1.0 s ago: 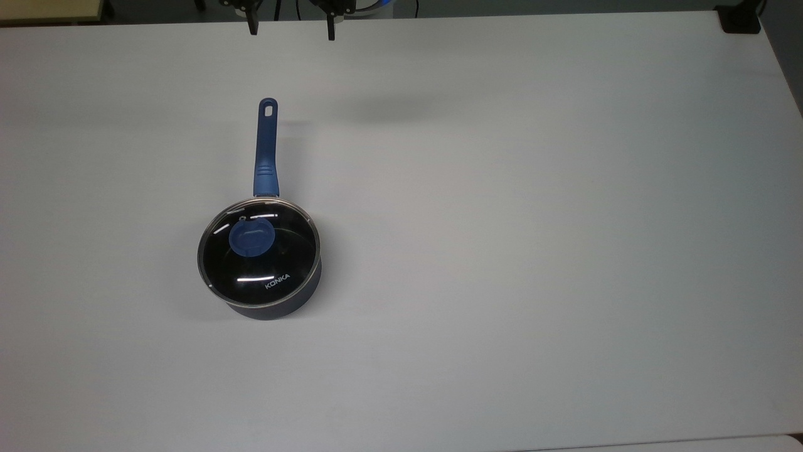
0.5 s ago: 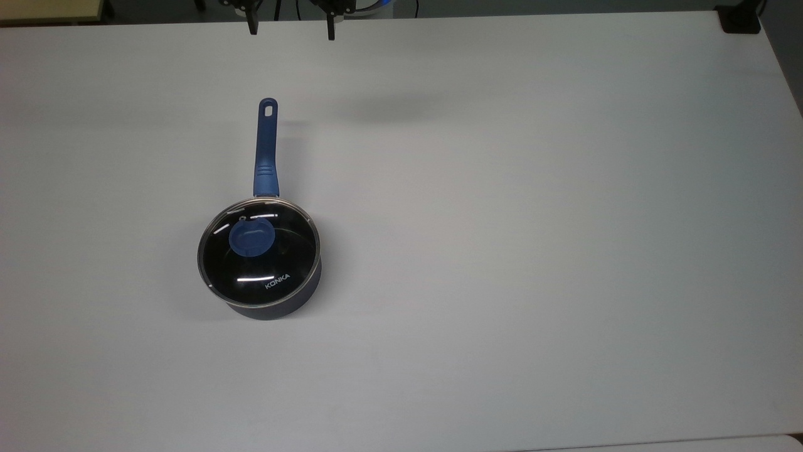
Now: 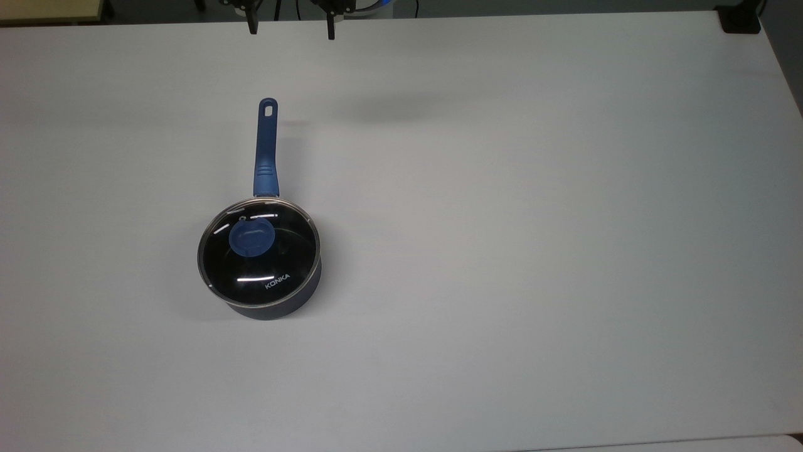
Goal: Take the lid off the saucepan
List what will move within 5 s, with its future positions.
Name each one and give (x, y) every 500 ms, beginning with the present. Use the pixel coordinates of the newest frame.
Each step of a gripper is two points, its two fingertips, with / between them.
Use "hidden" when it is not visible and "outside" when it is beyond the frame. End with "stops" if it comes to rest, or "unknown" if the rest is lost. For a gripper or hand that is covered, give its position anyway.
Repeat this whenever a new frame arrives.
glass lid with blue knob: (258, 251) (258, 251) (258, 251) (258, 251) (258, 251) (258, 251) (259, 252) (260, 254) (258, 257) (270, 259) (308, 269)
gripper: (258, 31)/(328, 35) (257, 30)/(327, 35) (241, 37)/(311, 38) (212, 107)/(282, 108) (228, 187)/(288, 209) (236, 223)/(287, 242) (247, 239)/(291, 256) (265, 248)/(276, 252) (265, 248)/(276, 252) (253, 236)/(261, 239) (255, 230)/(256, 230)

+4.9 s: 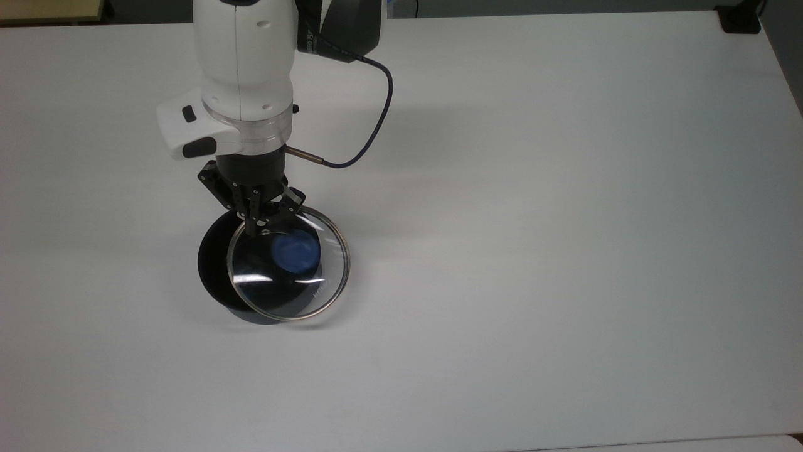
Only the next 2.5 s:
glass lid with blue knob: (289, 262) (387, 296) stops
gripper: (255, 230)/(255, 231) (247, 225)/(271, 234) (234, 211)/(293, 233) (232, 170)/(291, 194) (224, 80)/(288, 106) (232, 53)/(301, 67)

